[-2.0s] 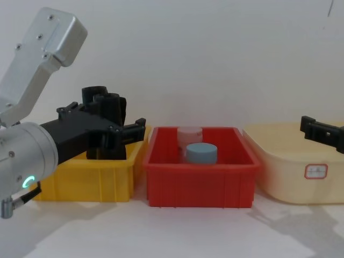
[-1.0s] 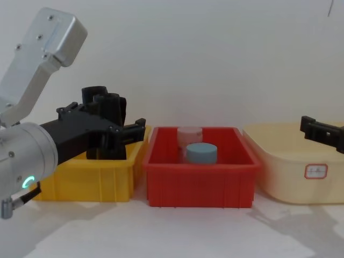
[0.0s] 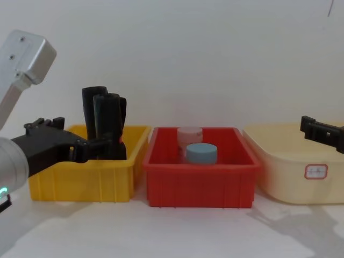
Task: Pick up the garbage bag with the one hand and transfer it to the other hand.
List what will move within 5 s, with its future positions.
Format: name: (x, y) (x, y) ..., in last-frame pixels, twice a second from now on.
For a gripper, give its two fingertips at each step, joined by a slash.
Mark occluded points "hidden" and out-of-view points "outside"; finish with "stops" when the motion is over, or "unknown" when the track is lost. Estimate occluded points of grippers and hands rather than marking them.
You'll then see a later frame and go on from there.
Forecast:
black garbage bag roll: (110, 142) (110, 142) (111, 142) (112, 139) (113, 123) (131, 84) (175, 61) (237, 54) (295, 54) (308, 57) (310, 59)
robot's left gripper: (64, 119)/(109, 135) (84, 124)/(125, 136) (94, 117)/(134, 126) (106, 111)/(132, 116) (106, 94)/(124, 97) (126, 53)/(141, 56) (173, 26)/(188, 29) (236, 17)/(252, 19) (300, 15)/(318, 16) (310, 20)/(327, 20) (312, 24)/(329, 23)

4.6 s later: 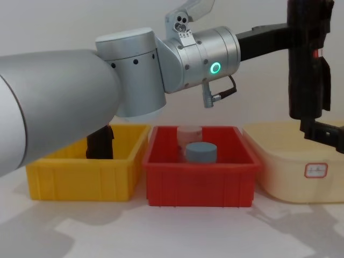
black garbage bag roll: (309, 58) (310, 59) (310, 60) (311, 62) (311, 62) (311, 62) (312, 59) (326, 63) hidden hidden hidden
robot's left gripper: (311, 21)/(328, 21) (312, 24)/(329, 24) (313, 25)/(330, 25) (313, 25)/(330, 25) (313, 25)/(330, 25) (313, 25)/(330, 25) (313, 25)/(330, 25) (304, 26)/(342, 24) (300, 26)/outside (300, 26)/outside (280, 23)/(326, 23)
robot's right gripper: (302, 126)/outside (301, 124)/outside (304, 123)/outside (297, 114)/(343, 104) (283, 108)/(326, 99) (282, 103)/(316, 96) (287, 97)/(311, 92) (292, 95)/(316, 90) (324, 106)/outside outside outside

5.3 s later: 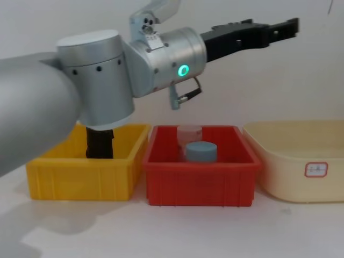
blue-lidded toothpick jar: (202, 168) (202, 168) (202, 168) (202, 168) (202, 168) (202, 168) (202, 168) (202, 168) (202, 168) (203, 168) (208, 160)
robot's left gripper: (253, 21)/(297, 21) (199, 17)/(242, 20) (141, 14)/(186, 19) (82, 12)/(129, 21) (58, 12)/(107, 22) (50, 12)/(100, 22) (48, 12)/(98, 22) stops
robot's right gripper: outside (338, 58)/outside (276, 83)/(314, 62) (229, 114)/(264, 94) (208, 132)/(242, 113) (187, 143)/(219, 125) (178, 154)/(210, 136) (180, 155)/(212, 139) (181, 154)/(212, 139) (183, 159)/(208, 147) (190, 157)/(211, 147)

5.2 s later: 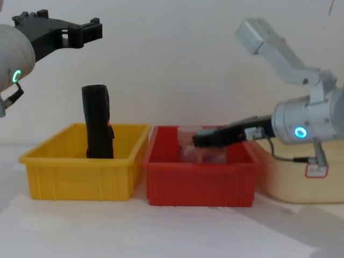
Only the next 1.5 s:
blue-lidded toothpick jar: (211, 154) (242, 99) (289, 87) (310, 127)
robot's right gripper: (194, 145)/(215, 136) (224, 89)/(246, 81) (278, 66)/(302, 57) (287, 104)/(311, 93)

